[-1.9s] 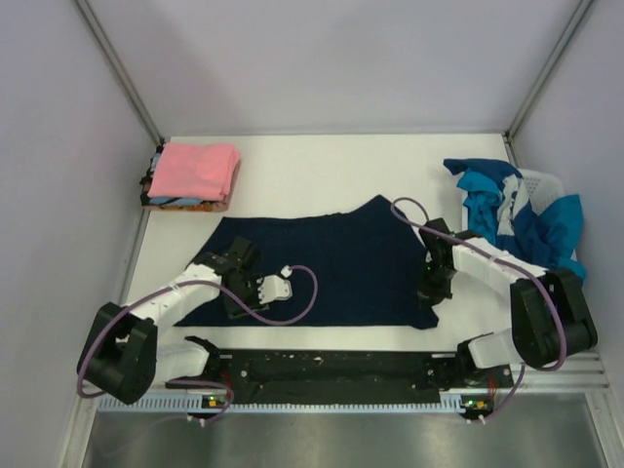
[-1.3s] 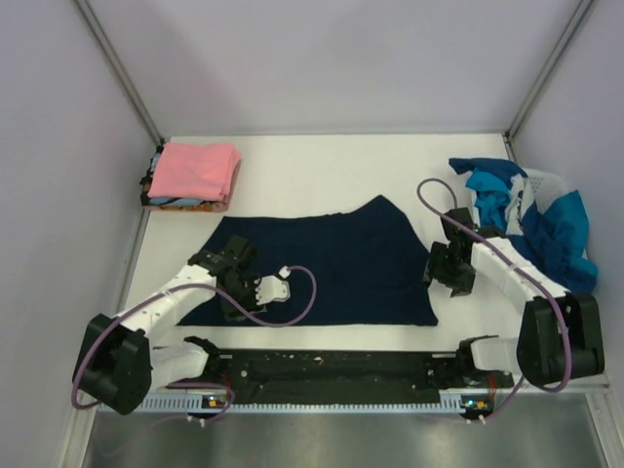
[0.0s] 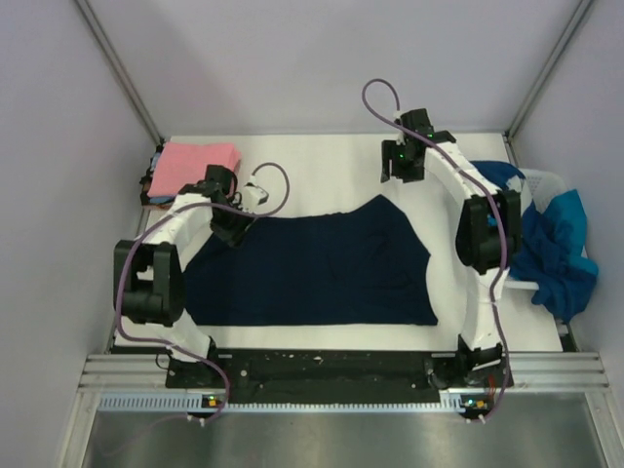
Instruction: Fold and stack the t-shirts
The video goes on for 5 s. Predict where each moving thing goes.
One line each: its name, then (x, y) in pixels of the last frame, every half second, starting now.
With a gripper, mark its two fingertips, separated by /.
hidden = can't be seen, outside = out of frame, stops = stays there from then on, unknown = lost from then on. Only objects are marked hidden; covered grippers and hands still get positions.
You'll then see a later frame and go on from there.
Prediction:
navy t-shirt: (311, 270) (311, 270) (310, 271) (304, 275) (305, 286) (303, 291) stops
robot's left gripper: (230, 238)/(239, 246) (227, 231)/(238, 238) (231, 238)/(231, 238) (195, 220)/(195, 220) (179, 255)/(179, 255) (181, 262)/(181, 262) (179, 286)/(180, 289) (178, 270)/(181, 279) (309, 235)/(313, 242) (349, 259)/(354, 263) (348, 265)/(348, 265)
robot's right gripper: (382, 182)/(402, 182) (371, 190)/(388, 190) (375, 203)/(376, 203) (390, 234)/(391, 234) (403, 255)/(404, 256) (405, 275)/(406, 275) (406, 292)/(407, 293) (406, 281)/(417, 282) (401, 262)/(410, 264) (397, 265)/(405, 267) (398, 266)/(399, 266)

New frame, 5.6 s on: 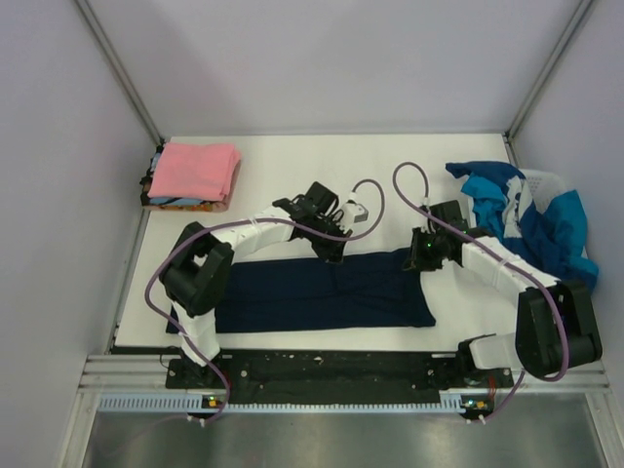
navy t-shirt: (303, 293) (303, 293) (303, 293) (303, 293) (303, 293) (303, 293) (308, 277) (315, 254) (316, 247) (322, 245) (337, 240)
robot's left gripper: (341, 262)/(341, 262) (339, 260)/(339, 260) (339, 263)/(339, 263) (339, 260)/(339, 260) (339, 259)/(340, 260) (329, 251)/(334, 260) (249, 228)/(250, 229) (221, 259)/(223, 261) (220, 277)/(223, 280) (250, 292)/(252, 297) (276, 313)/(275, 325)
robot's right gripper: (404, 267)/(407, 268) (402, 266)/(411, 268) (393, 269)/(400, 270) (401, 261)/(402, 261) (392, 267)/(400, 269) (405, 250)/(415, 252) (406, 245)/(407, 245) (388, 169)/(395, 170) (415, 201)/(429, 202) (395, 177)/(401, 178) (393, 175)/(406, 177)

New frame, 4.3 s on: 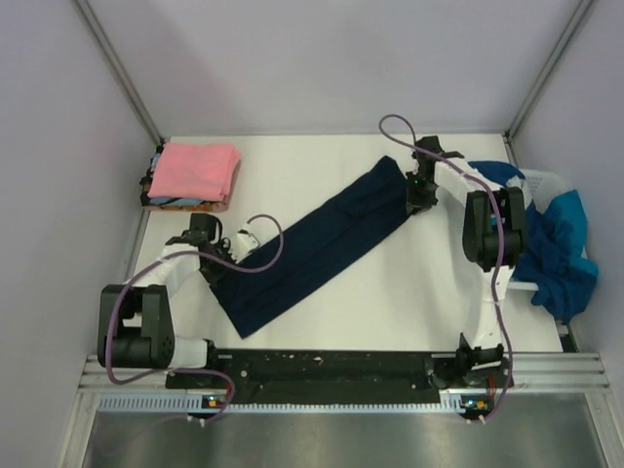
navy t-shirt: (314, 248) (331, 242) (337, 240) (337, 240) (337, 240) (337, 240) (337, 240) (337, 242) (337, 243) (337, 244) (336, 250)
robot's left gripper: (223, 279)/(226, 282) (274, 317)/(273, 323) (283, 317)/(281, 330) (281, 323)/(281, 323) (278, 321)/(276, 334) (291, 314)/(289, 329) (295, 327)/(294, 329) (278, 333)/(278, 333) (283, 320)/(274, 348) (286, 320)/(279, 341) (285, 333)/(285, 333)
robot's right gripper: (408, 213)/(414, 213) (389, 156)/(399, 159) (363, 217)/(375, 211) (346, 341)/(346, 322) (332, 345)/(330, 339) (339, 343)/(339, 342) (342, 343)/(341, 342) (351, 344)/(350, 343) (354, 351)/(347, 333) (354, 357)/(350, 351) (352, 349)/(352, 348)

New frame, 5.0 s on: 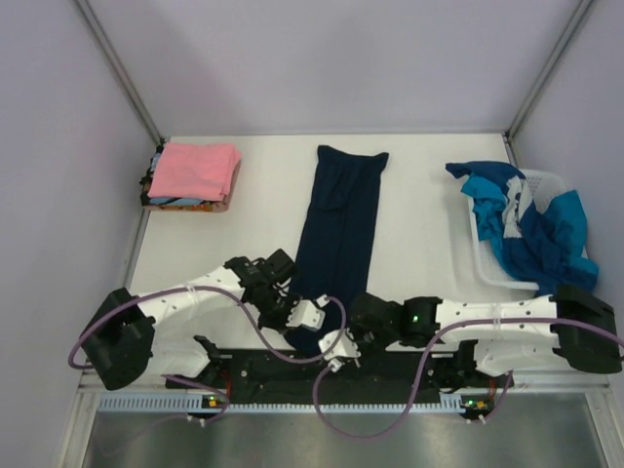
navy t-shirt: (336, 250) (340, 228) (341, 220) (341, 218) (341, 218) (341, 218) (341, 219) (340, 225) (334, 252) (329, 255) (333, 247)
robot's left gripper: (285, 333)/(285, 333) (303, 256)/(303, 256) (310, 222)/(310, 222) (305, 218)/(309, 224) (299, 176)/(303, 180) (307, 258)/(306, 273) (305, 258)/(304, 276) (299, 275)/(299, 275) (282, 295)/(282, 295) (293, 247)/(293, 247) (319, 203)/(319, 203)
robot's right gripper: (352, 348)/(352, 347) (358, 266)/(358, 265) (365, 232)/(366, 231) (365, 230)/(366, 228) (377, 200)/(385, 191) (354, 287)/(354, 264) (361, 286)/(361, 274) (359, 281)/(359, 280) (356, 307)/(356, 306) (366, 259)/(367, 257) (380, 230)/(380, 229)

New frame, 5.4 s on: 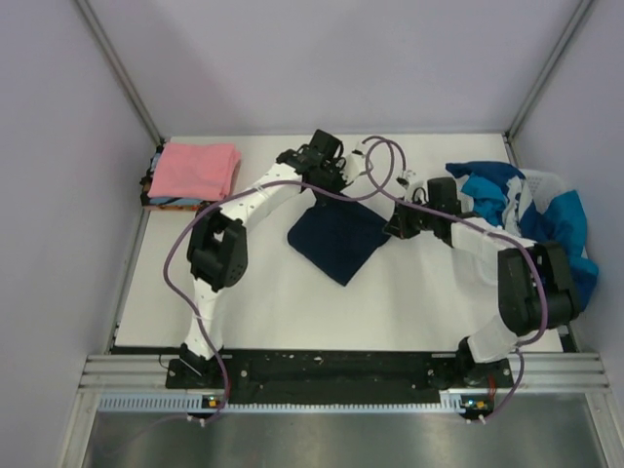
robot's left gripper: (331, 196)/(332, 197) (317, 168)/(327, 183) (304, 193)/(309, 199) (310, 239)/(313, 243) (299, 247)/(303, 253) (309, 269)/(312, 274) (302, 269)/(305, 279) (291, 206)/(304, 214) (304, 217)/(316, 220) (291, 214)/(306, 215) (303, 224)/(310, 222)
robot's right gripper: (385, 229)/(386, 229) (394, 212)/(401, 212) (394, 215)/(408, 213) (363, 259)/(367, 258) (388, 266)/(392, 266) (360, 268)/(362, 268) (378, 277)/(382, 277) (371, 220)/(388, 223) (360, 221)/(364, 223) (358, 218)/(359, 218) (358, 218)/(358, 218)

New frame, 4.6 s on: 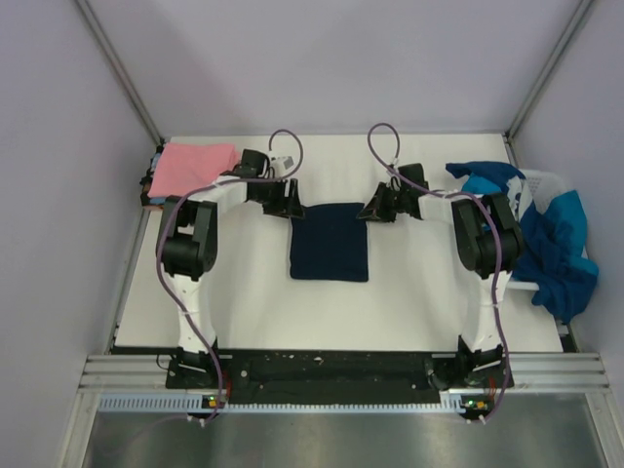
navy t-shirt: (330, 243) (331, 243) (323, 240) (295, 223) (257, 190) (233, 170) (224, 158) (211, 154) (207, 156) (202, 158) (200, 159)
robot's left gripper: (290, 216)/(305, 216) (306, 225)/(309, 224) (304, 224)/(304, 224) (274, 200)/(274, 200) (240, 164)/(240, 164) (222, 137)/(222, 137) (215, 128)/(215, 128) (192, 118)/(192, 118) (183, 120)/(183, 120) (155, 118)/(169, 134) (196, 132)/(209, 145)
robot's right gripper: (358, 217)/(359, 218) (358, 218)/(358, 218) (357, 207)/(381, 213) (377, 216)/(406, 215) (385, 230)/(416, 228) (388, 232)/(419, 229) (390, 233)/(421, 229) (391, 233)/(423, 229) (394, 236)/(425, 230) (396, 236)/(427, 229) (396, 241)/(427, 235)

